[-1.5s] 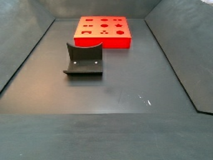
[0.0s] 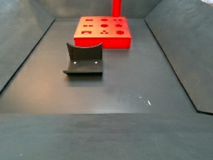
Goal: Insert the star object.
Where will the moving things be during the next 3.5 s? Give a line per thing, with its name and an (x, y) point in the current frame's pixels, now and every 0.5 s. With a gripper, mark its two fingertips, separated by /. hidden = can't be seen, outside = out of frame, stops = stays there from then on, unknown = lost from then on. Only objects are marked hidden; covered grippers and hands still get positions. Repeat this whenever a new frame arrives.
red star peg: (116, 7) (117, 9) (118, 11) (117, 14) (118, 14) (119, 16) (120, 19) (121, 21)
robot gripper: outside (112, 0)/(122, 1) (113, 5)/(123, 6) (111, 9)/(121, 9) (113, 9)/(123, 10) (114, 12)/(124, 13) (115, 16)/(125, 16) (116, 19)/(126, 20)

